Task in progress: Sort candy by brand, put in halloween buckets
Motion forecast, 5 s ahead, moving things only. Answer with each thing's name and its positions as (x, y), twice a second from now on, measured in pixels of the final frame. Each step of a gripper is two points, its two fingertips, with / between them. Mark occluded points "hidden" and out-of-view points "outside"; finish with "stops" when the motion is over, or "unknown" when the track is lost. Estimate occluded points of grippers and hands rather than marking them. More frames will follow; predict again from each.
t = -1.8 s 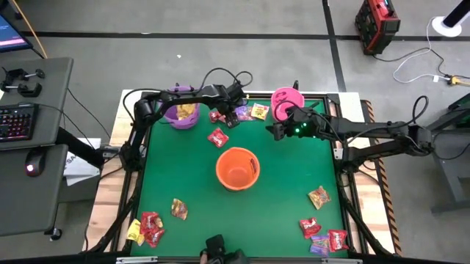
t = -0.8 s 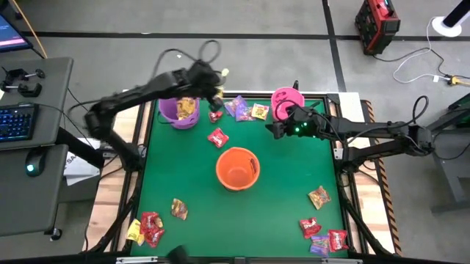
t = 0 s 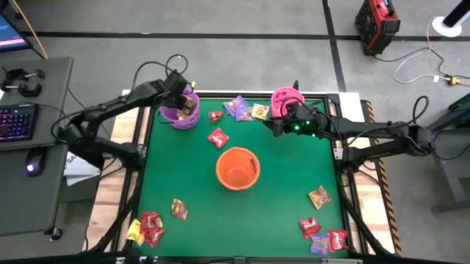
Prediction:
yellow candy packet: (260, 111) (260, 111) (260, 111) (260, 111) (260, 111) (260, 111) (258, 107) (256, 103) (198, 91) (193, 98) (190, 107)
robot's left gripper: (181, 100)/(184, 102) (193, 97)/(198, 100) (198, 92)/(202, 94) (187, 78)/(192, 81) (183, 77)/(188, 79) (183, 77)/(188, 79) (183, 77)/(188, 79) (183, 76)/(188, 79) (180, 66)/(184, 69) (172, 66)/(175, 69) (172, 66)/(175, 70)
robot's right gripper: (263, 122)/(269, 119) (263, 122)/(269, 119) (259, 110)/(264, 107) (252, 103)/(260, 96) (257, 114)/(262, 105) (260, 119)/(263, 109) (260, 117)/(261, 112) (255, 105)/(255, 105) (209, 94)/(209, 94) (189, 104)/(189, 104) (187, 105)/(192, 102)

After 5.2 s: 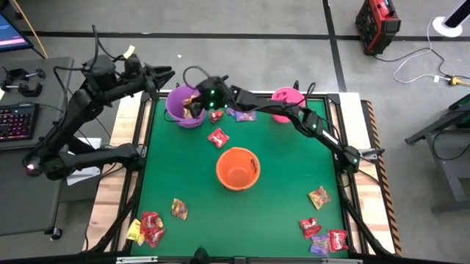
brown candy packet: (179, 209) (179, 209) (179, 209) (179, 209) (179, 209) hidden hidden hidden (237, 166) (240, 172) (240, 172)
robot's left gripper: (172, 68)/(174, 72) (176, 85)/(179, 89) (200, 138)/(201, 142) (193, 162)/(194, 167) (177, 204)/(175, 211) (180, 202)/(177, 215) (182, 203)/(181, 209) (211, 164)/(211, 164) (240, 165)/(239, 170) (226, 138)/(228, 149) (213, 125)/(215, 134)
robot's right gripper: (185, 104)/(192, 99) (222, 81)/(229, 70) (246, 99)/(250, 87) (276, 127)/(282, 119) (277, 137)/(284, 129) (278, 137)/(284, 128) (278, 136)/(284, 127) (278, 136)/(284, 127) (278, 137)/(284, 128) (294, 164)/(299, 157) (314, 195)/(324, 191)

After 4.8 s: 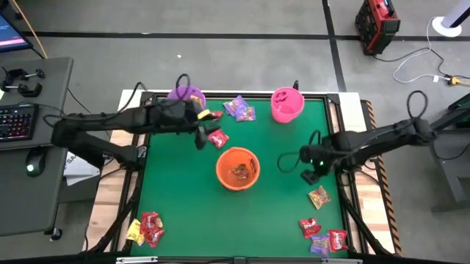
brown candy packet: (319, 197) (319, 197) (291, 187) (263, 177) (245, 172) (241, 174) (237, 176) stops
robot's left gripper: (217, 119)/(220, 128) (212, 126)/(213, 136) (212, 125)/(214, 135) (210, 112)/(214, 120) (212, 120)/(215, 128) (211, 144)/(213, 152) (165, 209)/(165, 219) (164, 213)/(158, 221) (165, 216)/(159, 224) (162, 214)/(156, 222) (161, 216)/(158, 220)
robot's right gripper: (309, 184)/(318, 178) (316, 198)/(327, 193) (319, 194)/(322, 192) (277, 160)/(278, 159) (241, 161)/(242, 158) (243, 163)/(247, 150) (254, 149)/(260, 136) stops

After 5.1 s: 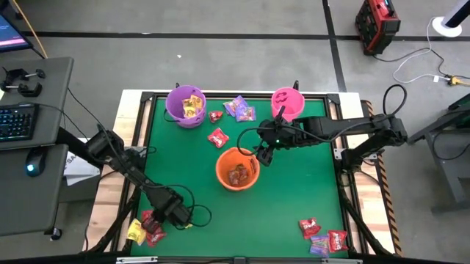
brown candy packet: hidden hidden (177, 208) (177, 207) (177, 204) (178, 201) (198, 192) (223, 182) (238, 176) stops
red candy packet: (150, 220) (153, 218) (157, 217) stops
robot's left gripper: (159, 218)/(158, 219) (169, 210)/(169, 210) (186, 193)/(186, 193) (178, 196)/(174, 204) (180, 195)/(174, 206) (178, 198)/(178, 198) (212, 166)/(212, 166) (241, 168)/(240, 172) (235, 143)/(235, 155) (213, 145)/(215, 155) (166, 196)/(170, 206)
robot's right gripper: (253, 148)/(260, 136) (253, 148)/(260, 136) (253, 148)/(260, 136) (253, 148)/(260, 136) (253, 147)/(260, 136) (255, 148)/(262, 136) (260, 149)/(267, 137) (273, 153)/(281, 142) (278, 166)/(285, 155) (274, 168)/(281, 157) (268, 159)/(275, 148)

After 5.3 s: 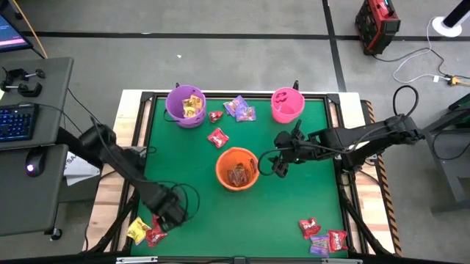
red candy packet: (159, 215) (154, 214) hidden (218, 123) hidden hidden hidden (287, 109) stops
robot's left gripper: (156, 208)/(161, 218) (159, 207)/(161, 211) (193, 175)/(193, 175) (241, 116)/(241, 116) (277, 99)/(277, 99) (287, 95)/(287, 95) (282, 91)/(287, 99) (248, 95)/(253, 102) (220, 118)/(223, 123) (213, 108)/(215, 113) (214, 114)/(215, 120)
robot's right gripper: (268, 159)/(275, 148) (268, 159)/(275, 148) (262, 161)/(269, 150) (259, 142)/(260, 131) (265, 122)/(269, 113) (264, 120)/(268, 113) (264, 121)/(269, 112) (282, 119)/(287, 109) (308, 199)/(317, 189) (309, 229)/(317, 218) (305, 232)/(314, 221)

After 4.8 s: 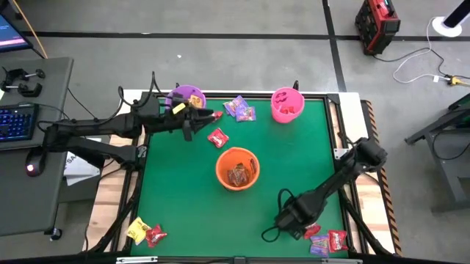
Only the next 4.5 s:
red Skittles packet: (310, 227) (314, 229) hidden (285, 102) (283, 107) stops
red Skittles packet: (218, 137) (218, 137) (218, 137) (218, 137) (218, 137) (218, 137) (218, 137) (218, 137) (218, 135) (221, 123)
robot's left gripper: (214, 112)/(215, 118) (214, 114)/(215, 120) (214, 112)/(215, 117) (213, 111)/(215, 116) (214, 113)/(215, 118) (209, 117)/(213, 121) (214, 123)/(215, 130) (221, 132)/(219, 139) (221, 137)/(219, 143) (221, 128)/(221, 128)
robot's right gripper: (306, 230)/(315, 219) (312, 228)/(314, 224) (293, 155)/(293, 155) (291, 89)/(293, 88) (282, 100)/(292, 94) (294, 102)/(304, 97) (286, 111)/(296, 106) (282, 119)/(292, 113) (282, 119)/(293, 113) (283, 126)/(292, 119)

